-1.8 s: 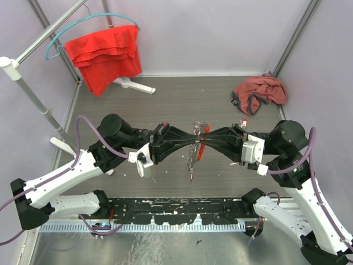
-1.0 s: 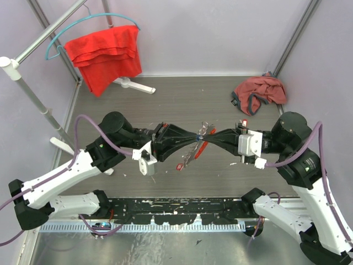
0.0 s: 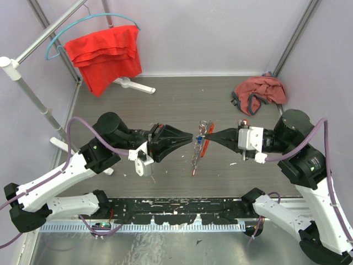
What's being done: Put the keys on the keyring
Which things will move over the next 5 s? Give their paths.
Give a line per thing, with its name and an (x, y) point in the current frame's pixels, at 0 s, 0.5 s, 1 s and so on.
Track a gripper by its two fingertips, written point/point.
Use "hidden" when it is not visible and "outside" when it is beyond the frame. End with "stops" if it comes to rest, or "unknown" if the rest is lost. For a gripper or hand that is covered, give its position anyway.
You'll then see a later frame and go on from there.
metal keyring holder with red handle: (202, 142) (200, 142) (199, 141) (199, 143) (199, 144) (192, 143) (185, 143) (186, 146) (186, 146) (186, 145) (186, 143)
key with blue head: (199, 140) (202, 138) (205, 137) (201, 139) (196, 142) (193, 142) hidden (183, 144) (183, 145) (183, 141) (182, 138)
key with red tag: (194, 171) (187, 172) (184, 171) (188, 174) (193, 178) (186, 176) (179, 176) (180, 183) (181, 182) (179, 178) (178, 174)
robot's left gripper: (193, 137)/(193, 140) (194, 136)/(194, 138) (198, 133)/(198, 135) (190, 129)/(191, 132) (185, 134)/(186, 139) (188, 135)/(189, 139) (185, 136)/(186, 140) (185, 138)/(186, 140) (186, 140)/(186, 140) (189, 137)/(189, 137) (186, 134)/(186, 134)
robot's right gripper: (203, 135)/(203, 135) (202, 131)/(202, 131) (200, 130)/(200, 130) (201, 133)/(201, 133) (203, 136)/(203, 136) (193, 134)/(193, 134) (189, 138)/(189, 138) (190, 139)/(190, 139) (189, 141)/(189, 141) (189, 140)/(189, 135) (192, 136)/(192, 131)

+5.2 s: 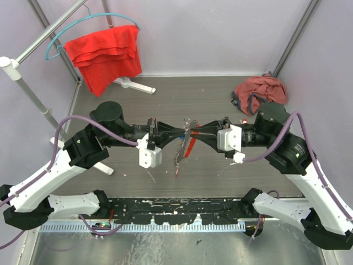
metal keyring holder with red handle: (186, 142) (184, 139) (185, 137) (185, 135) (184, 134) (190, 140) (191, 140) (190, 142) (191, 142) (190, 140) (191, 138)
key with blue head: (182, 136) (182, 134) (180, 134) (180, 133) hidden (186, 135) (188, 138) (187, 140) (188, 140) (188, 136) (188, 132)
key with red tag: (177, 172) (175, 165) (177, 163) (178, 161) (181, 158) (188, 171) (182, 173) (183, 176) (183, 177) (182, 176) (183, 173)
robot's left gripper: (185, 132)/(185, 132) (184, 129)/(184, 129) (184, 128)/(184, 128) (185, 127)/(185, 127) (185, 125)/(185, 128) (182, 133)/(182, 136) (185, 138)/(185, 140) (187, 137)/(187, 139) stops
robot's right gripper: (190, 134)/(190, 130) (187, 135)/(186, 129) (185, 132)/(185, 127) (185, 130)/(185, 128) (185, 127)/(185, 127) (192, 131)/(192, 131) (192, 133)/(192, 133) (192, 135)/(192, 135) (191, 135)/(191, 135) (191, 131)/(191, 131) (192, 127)/(192, 127)

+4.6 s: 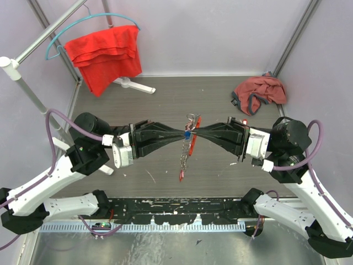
key with blue head: (188, 134) (188, 132) (188, 132) (189, 132) (191, 132) (189, 137) (187, 139) (187, 140) (185, 141) (186, 141) (189, 142)
robot's left gripper: (186, 134)/(186, 136) (188, 135)/(188, 137) (192, 137)/(192, 139) (192, 134)/(192, 136) (192, 133)/(192, 135) (192, 132)/(192, 135) (191, 135)/(191, 138) (191, 135)/(191, 138) (191, 135)/(191, 137) (191, 135)/(191, 135) (191, 138)/(191, 138)
robot's right gripper: (191, 130)/(191, 130) (192, 127)/(192, 127) (192, 130)/(192, 130) (191, 132)/(191, 132) (192, 133)/(192, 133) (192, 134)/(192, 134) (191, 135)/(191, 135) (191, 134)/(191, 134) (190, 134)/(190, 134) (190, 135)/(190, 132) (200, 141)/(200, 134)

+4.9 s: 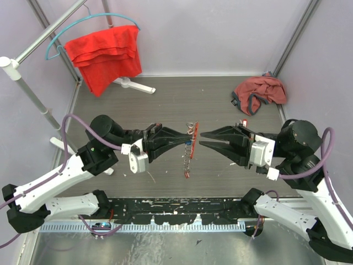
metal keyring holder with red handle: (191, 145) (190, 145) (191, 147) (193, 144) (193, 141) (194, 140) (193, 140) (192, 139) (192, 137) (201, 139) (206, 139)
key with blue head: (189, 142) hidden hidden hidden hidden hidden hidden (190, 137) (189, 129) (198, 133) (203, 135)
key with red tag: (187, 174) (181, 176) (176, 173) (175, 164) (176, 162) (179, 165) (185, 168) (185, 167) (180, 162) (191, 169) (191, 167)
robot's left gripper: (192, 138)/(192, 138) (188, 140)/(188, 140) (188, 142)/(188, 142) (190, 139)/(190, 139) (192, 134)/(192, 134) (192, 132)/(192, 132) (192, 132)/(192, 132) (192, 131)/(192, 131) (189, 130)/(190, 135) stops
robot's right gripper: (198, 140)/(199, 134) (204, 137)/(206, 129) (204, 133)/(206, 126) (200, 140)/(201, 134) (195, 140)/(196, 133) (193, 136)/(193, 131) (192, 134)/(192, 130) (191, 132)/(191, 131) (192, 130)/(192, 130) (200, 129)/(200, 129) (205, 132)/(205, 132)

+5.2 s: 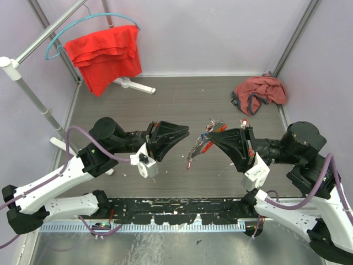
metal keyring holder with red handle: (207, 139) (206, 136) (200, 134) (198, 140) (194, 145) (194, 148) (193, 150) (192, 151) (192, 151) (192, 148) (196, 143)
key with blue head: (204, 135) (206, 129) (200, 122) (198, 129) (195, 135) (193, 139) (192, 141) (192, 142) (191, 142) (192, 139) (196, 135)
key with red tag: (189, 165) (190, 164) (189, 151) (190, 158) (183, 161) (183, 167) (183, 171) (182, 172) (182, 172) (182, 165) (185, 161)
key with black tag: hidden hidden hidden (144, 141) (144, 141) (144, 141) (145, 141) (146, 140) (148, 139) (153, 137) (166, 125)
robot's left gripper: (189, 129)/(190, 133) (189, 127)/(190, 133) (173, 132)/(177, 138) (141, 133)/(149, 134) (138, 142)/(147, 142) (139, 139)/(146, 140) (143, 140)/(147, 140) (144, 140)/(145, 140) (146, 136)/(146, 136) (150, 134)/(150, 134) (163, 121)/(163, 121)
robot's right gripper: (206, 134)/(206, 134) (210, 123)/(210, 123) (202, 123)/(202, 123) (201, 129)/(201, 129) (197, 135)/(197, 135) (195, 140)/(195, 140) (195, 141)/(195, 141) (194, 142)/(194, 142) (194, 141)/(194, 141) (195, 139)/(195, 139) (199, 135)/(199, 135)

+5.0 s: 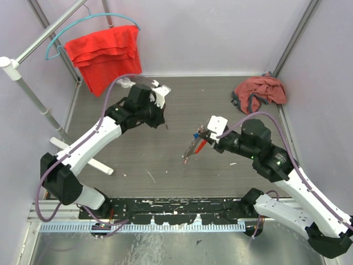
metal keyring holder with red handle: (196, 142) (197, 142) (193, 148) (182, 146) (177, 144) (176, 144) (176, 144) (175, 144) (174, 142) (175, 142) (177, 141)
key with blue head: (196, 135) (194, 137) (188, 143) (176, 140) (169, 139) (169, 138) (169, 137) (169, 136) (168, 134) (169, 133) (171, 132)
key with red tag: (185, 161) (187, 167) (188, 177) (180, 178) (176, 178) (176, 177) (175, 177) (175, 176) (173, 175) stops
key with black tag: (166, 125) (170, 108) (168, 113) (168, 123) (163, 131) (164, 132) (165, 133) (166, 134) (166, 133) stops
robot's left gripper: (163, 121)/(163, 121) (168, 104)/(168, 104) (167, 108)/(167, 108) (166, 118)/(166, 118) (161, 126)/(161, 126) (164, 126)/(164, 126) (167, 127)/(167, 127) stops
robot's right gripper: (199, 135)/(199, 135) (199, 135)/(199, 135) (193, 141)/(193, 141) (182, 136)/(182, 136) (176, 134)/(176, 134) (176, 136)/(176, 136) (174, 132)/(174, 132) (173, 130)/(173, 130) (172, 128)/(172, 128) (174, 127)/(174, 127) (175, 125)/(175, 125)

